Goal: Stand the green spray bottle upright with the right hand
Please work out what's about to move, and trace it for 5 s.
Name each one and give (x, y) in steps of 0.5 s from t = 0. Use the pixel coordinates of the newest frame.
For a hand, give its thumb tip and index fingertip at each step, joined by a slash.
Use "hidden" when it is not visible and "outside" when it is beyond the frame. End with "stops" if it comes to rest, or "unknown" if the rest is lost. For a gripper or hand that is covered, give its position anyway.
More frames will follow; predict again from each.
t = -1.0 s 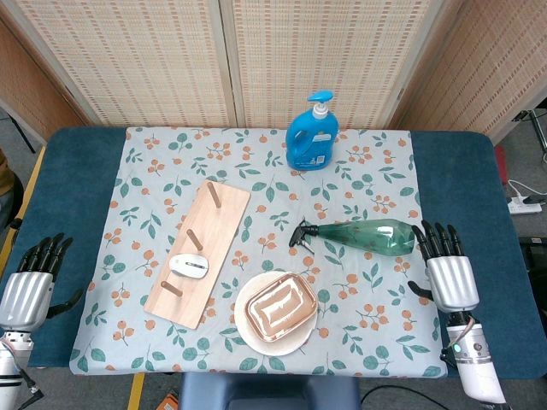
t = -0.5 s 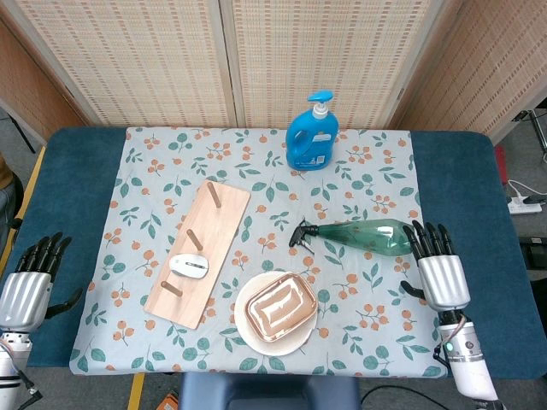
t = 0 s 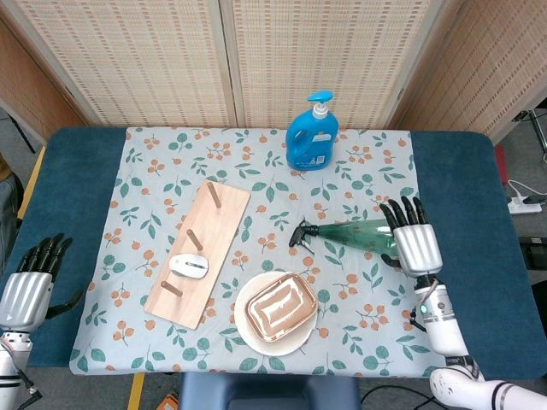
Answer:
green spray bottle: (363, 236) (363, 231) (363, 231) (363, 232) (363, 233) (362, 233) (351, 215) (347, 207) (354, 213) stops
left hand: (82, 290)/(72, 239) (76, 289)/(64, 237) (79, 289)/(68, 237) (80, 290)/(69, 237) (81, 290)/(70, 237) (82, 291)/(72, 237) (87, 292)/(79, 239) (92, 291)/(85, 239) (94, 290)/(87, 239) stops
right hand: (382, 255)/(380, 205) (351, 238)/(348, 190) (341, 239)/(340, 197) (336, 238)/(334, 201) (334, 237)/(333, 205) (331, 234)/(332, 205) (320, 219)/(328, 189) (330, 209)/(343, 188) (347, 212)/(358, 193) (351, 208)/(362, 191) (352, 206)/(364, 190)

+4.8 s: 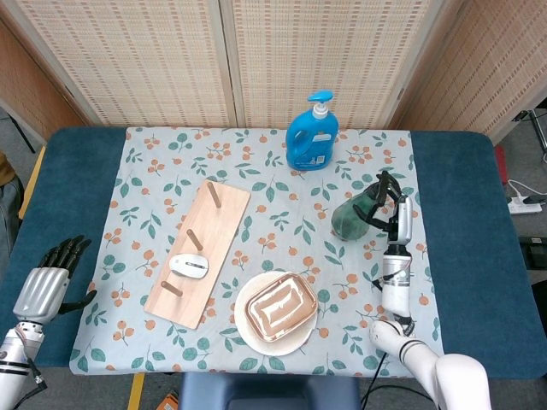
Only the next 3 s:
green spray bottle: (357, 212) (352, 212) (350, 211) (344, 210) (338, 209) stops
right hand: (354, 206)/(366, 190) (350, 207)/(362, 190) (347, 204)/(361, 184) (339, 208)/(358, 173) (332, 215)/(354, 180) (335, 220)/(360, 167) (373, 249)/(386, 190)

